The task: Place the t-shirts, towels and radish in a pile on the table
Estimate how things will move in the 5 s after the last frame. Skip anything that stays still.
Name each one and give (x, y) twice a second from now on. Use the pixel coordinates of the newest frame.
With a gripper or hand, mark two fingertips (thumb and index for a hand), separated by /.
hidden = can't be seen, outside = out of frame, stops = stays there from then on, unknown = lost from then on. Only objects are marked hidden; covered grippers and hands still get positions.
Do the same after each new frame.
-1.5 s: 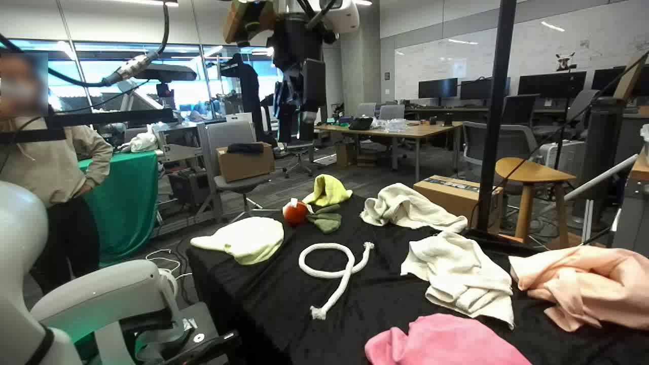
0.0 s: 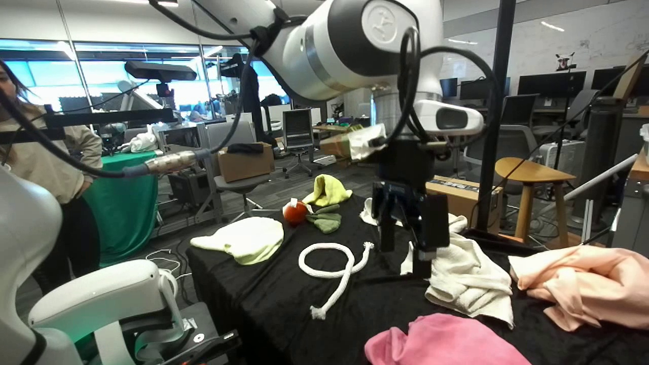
pink cloth: (446, 350) (446, 350) (446, 350) (446, 350) (446, 341) (421, 294) (360, 224) (332, 227) (330, 263) stops
human hand on the left: outside outside outside outside outside (16, 110)/(22, 118) (36, 101)/(45, 109) outside (73, 124)/(82, 130) (81, 124)/(92, 129) (96, 127)/(114, 131)
gripper: (423, 277)/(389, 253) (451, 350)/(415, 308) outside/(416, 340) outside/(424, 359) (431, 354)/(427, 349) (401, 271)/(395, 267) (346, 178)/(341, 178) (320, 177)/(316, 177) (331, 187)/(311, 187) (367, 173)/(335, 174) (445, 149)/(403, 152)

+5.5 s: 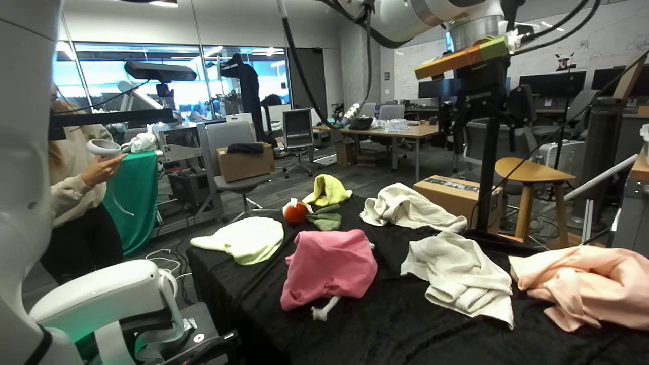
peach t-shirt: (588, 287) (588, 287) (588, 287) (588, 287) (588, 288) (590, 289) (592, 290) (590, 280) (578, 241) (526, 210) (450, 188)
human hand on the left: (104, 155)/(125, 156) (89, 178)/(108, 177) (85, 196)/(100, 195) (87, 215)/(103, 214) (86, 228)/(102, 226) (84, 230)/(98, 228) (81, 233)/(94, 228) outside outside outside outside
human hand on the right: outside outside outside outside outside outside outside outside (117, 192)/(112, 200) (109, 166)/(104, 170) (96, 124)/(93, 121)
gripper: (516, 151)/(463, 154) (537, 187)/(485, 183) (558, 221)/(504, 208) (573, 256)/(519, 237) (576, 284)/(525, 262) (592, 299)/(540, 274) (581, 298)/(555, 285) (566, 281)/(556, 276) (556, 232)/(546, 229) (517, 167)/(506, 166) (419, 137)/(410, 136)

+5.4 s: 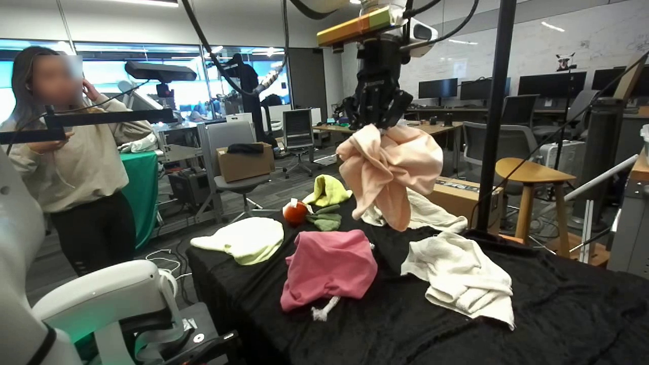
peach t-shirt: (389, 170) (379, 246) (373, 291) stops
human hand on the left: (59, 133)/(73, 134) (68, 134)/(83, 135) (83, 136)/(97, 136) (107, 139)/(120, 138) (131, 142)/(142, 139) (134, 152)/(144, 148) (137, 160)/(147, 157) (139, 165)/(150, 162) (143, 172)/(154, 169) stops
human hand on the right: (86, 90)/(83, 81) (87, 88)/(83, 79) (95, 106)/(93, 99) (115, 155)/(117, 154) (135, 203)/(141, 209) (135, 204)/(141, 211) (134, 203)/(140, 210) (136, 201)/(142, 207) stops
gripper: (376, 151)/(368, 151) (369, 185)/(361, 184) (389, 186)/(358, 183) (401, 166)/(363, 168) (394, 161)/(365, 163) (387, 177)/(363, 176) (387, 192)/(366, 188) (395, 195)/(374, 191) (403, 201)/(382, 196) (411, 209)/(390, 203) (410, 214)/(400, 211)

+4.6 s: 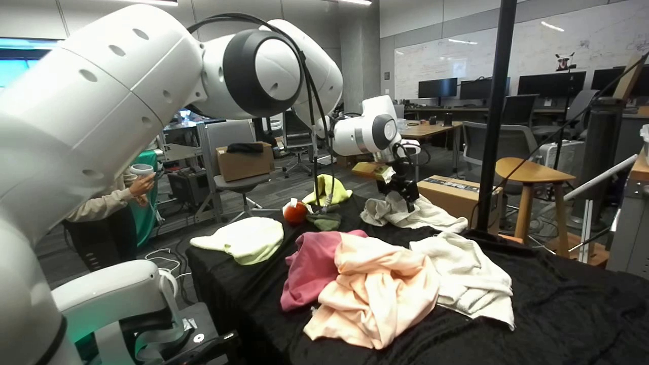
frayed white towel: (410, 213) (411, 213) (411, 208) (409, 189) (409, 174) (399, 170) (389, 217) (387, 238) (386, 247) stops
human hand on the left: (144, 177)/(156, 173) (143, 176)/(155, 172) outside outside (22, 95)/(36, 94) (29, 105)/(43, 108) (43, 114)/(57, 118) (90, 121)/(107, 123) (122, 126)/(139, 127) (141, 130)/(155, 129) (140, 132)/(152, 129)
gripper: (412, 210)/(392, 205) (408, 214)/(400, 212) (406, 203)/(404, 202) (410, 166)/(407, 166) (411, 142)/(408, 142) (400, 131)/(397, 131) (392, 148)/(379, 146) (392, 151)/(362, 149) (369, 159)/(340, 159) (350, 160)/(323, 163) (342, 161)/(317, 162)

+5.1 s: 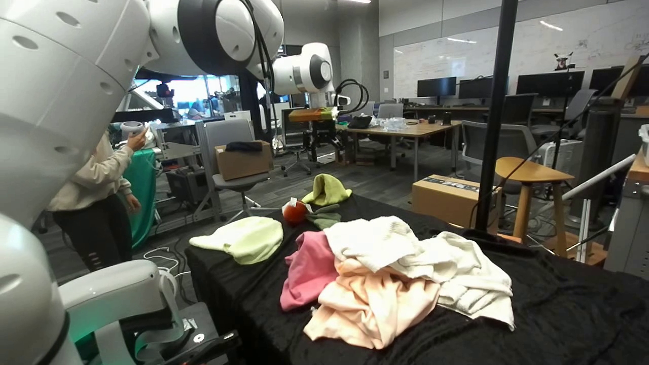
yellow-green towel: (328, 191) (328, 191) (328, 191) (328, 191) (328, 191) (328, 191) (328, 191) (329, 192) (333, 187) (348, 169) (369, 158)
human hand on the left: (137, 132)/(148, 129) (139, 142)/(151, 138) (141, 144)/(151, 139) (145, 144)/(154, 138) (147, 148)/(156, 141) (149, 152)/(157, 146) (149, 156)/(159, 151) (149, 156)/(159, 151) (145, 154)/(155, 150) outside (71, 125)/(84, 127)
gripper: (341, 161)/(317, 161) (337, 170)/(315, 170) (328, 185)/(306, 184) (331, 176)/(310, 175) (337, 178)/(316, 177) (340, 181)/(319, 180) (343, 191)/(322, 189) (340, 194)/(331, 193) (340, 187)/(338, 186) (346, 161)/(344, 161) (370, 138)/(368, 138)

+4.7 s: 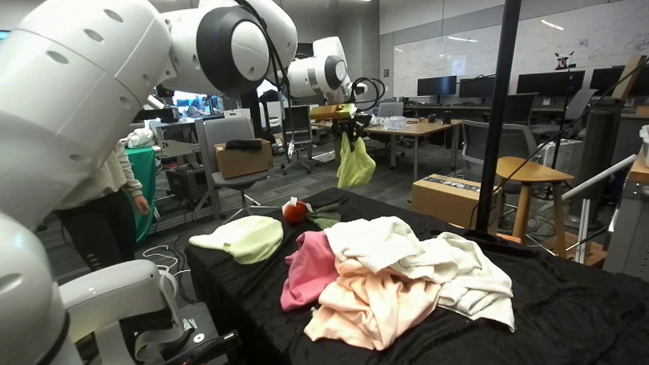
yellow-green towel: (355, 162) (376, 156) (377, 176) (377, 199) (376, 222) (379, 225) (381, 230) stops
human hand on the left: outside (71, 125)/(84, 127) (66, 128)/(81, 130) (60, 132)/(77, 133) (54, 136)/(73, 137) (30, 118)/(45, 123) (17, 144)/(33, 147) (37, 148)/(56, 148) (60, 147)/(78, 143) (83, 144)/(99, 142) (89, 147)/(105, 146)
human hand on the right: (140, 208)/(146, 215) (142, 210)/(148, 218) (142, 211)/(148, 219) (142, 213)/(148, 221) (142, 214)/(148, 222) (138, 213)/(144, 221) (101, 220)/(108, 226) (77, 222)/(84, 229) (77, 219)/(84, 226) (76, 217)/(83, 224) (80, 213)/(86, 220)
gripper: (353, 150)/(352, 150) (375, 140)/(373, 140) (369, 155)/(366, 155) (369, 183)/(366, 183) (379, 194)/(360, 190) (377, 183)/(353, 179) (355, 186)/(332, 184) (329, 239)/(305, 232) (295, 249)/(271, 243) (276, 237)/(253, 233) (274, 224)/(258, 215)

